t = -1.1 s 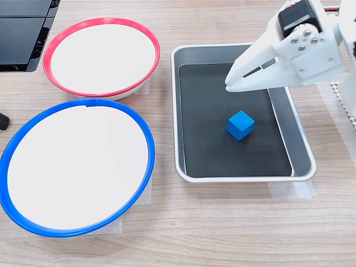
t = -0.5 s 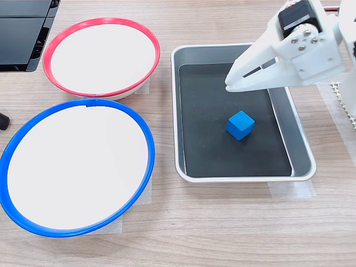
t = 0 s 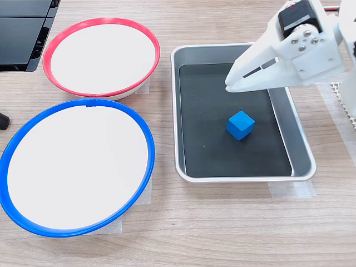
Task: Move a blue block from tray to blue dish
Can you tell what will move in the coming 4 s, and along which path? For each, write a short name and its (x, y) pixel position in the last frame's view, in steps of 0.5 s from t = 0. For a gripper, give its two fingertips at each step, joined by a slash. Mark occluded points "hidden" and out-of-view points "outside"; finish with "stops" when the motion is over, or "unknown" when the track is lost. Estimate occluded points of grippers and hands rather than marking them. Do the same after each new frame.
blue block: (240, 125) (240, 125) (240, 125) (242, 122) (113, 103) (53, 190) (72, 179) stops
white robot gripper: (226, 83)/(227, 89) (239, 70)/(251, 71) (233, 126)/(249, 108) (228, 127)/(246, 113) (93, 102)/(120, 97) (49, 149)/(72, 146) (148, 80)/(153, 88) (221, 89)/(222, 95) (228, 92)/(228, 97)

